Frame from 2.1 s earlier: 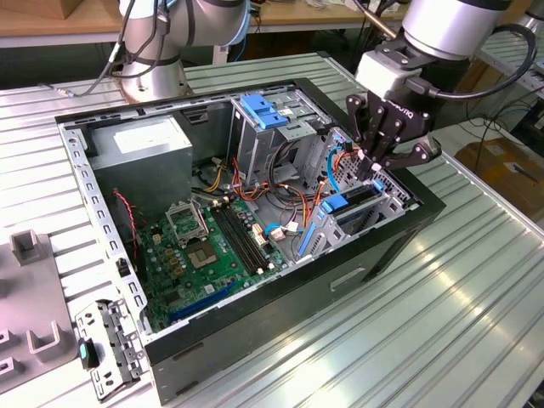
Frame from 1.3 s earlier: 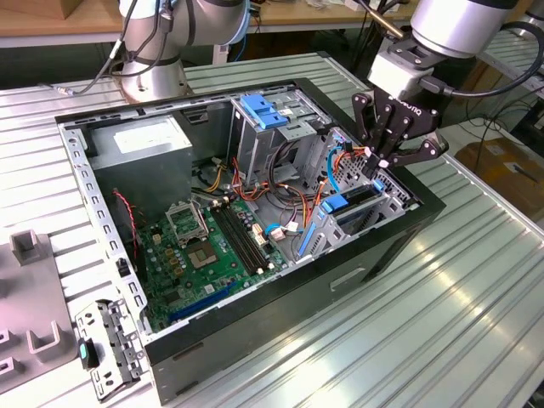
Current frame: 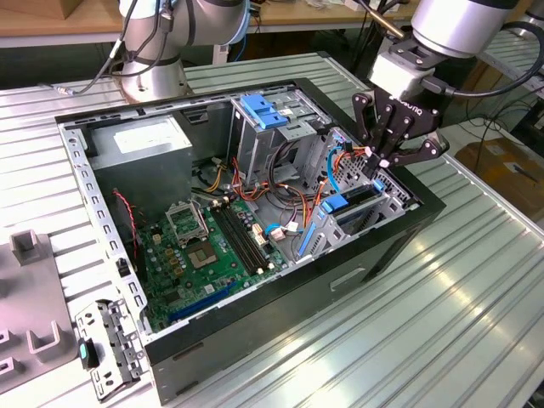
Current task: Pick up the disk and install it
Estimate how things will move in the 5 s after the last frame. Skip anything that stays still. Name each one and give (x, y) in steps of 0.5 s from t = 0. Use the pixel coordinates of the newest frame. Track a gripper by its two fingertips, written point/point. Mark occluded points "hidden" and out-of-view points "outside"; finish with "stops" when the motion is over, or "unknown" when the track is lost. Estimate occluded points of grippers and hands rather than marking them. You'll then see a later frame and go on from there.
gripper: (372, 170)/(372, 171) (375, 169)/(375, 169) (376, 168)/(376, 168) (377, 166)/(377, 166) (377, 165)/(378, 166) (379, 164)/(380, 164) (383, 160)/(383, 160) (386, 156)/(387, 156) (388, 150)/(388, 150) (389, 146)/(389, 146) (388, 145)/(388, 145)

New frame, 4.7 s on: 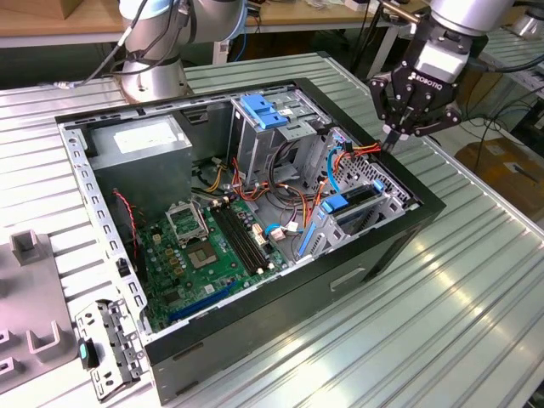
gripper: (388, 145)/(388, 145) (387, 145)/(388, 146) (387, 142)/(391, 144) (383, 140)/(392, 144) (379, 141)/(393, 145) (378, 141)/(392, 145) (378, 143)/(391, 145) (377, 144)/(389, 145) (380, 144)/(388, 145) (384, 140)/(388, 140) (384, 140)/(388, 140)

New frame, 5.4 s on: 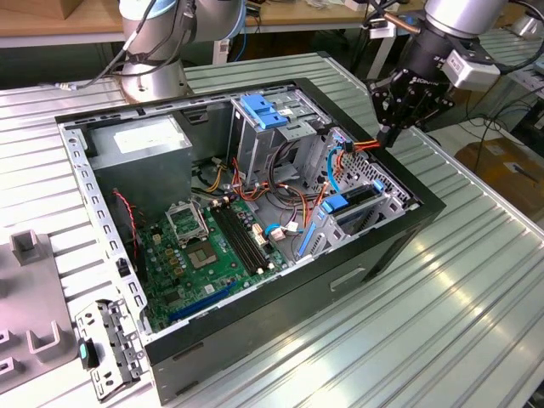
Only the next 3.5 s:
gripper: (382, 140)/(386, 141) (376, 143)/(379, 143) (375, 143)/(379, 144) (373, 144)/(377, 144) (372, 144)/(376, 145) stops

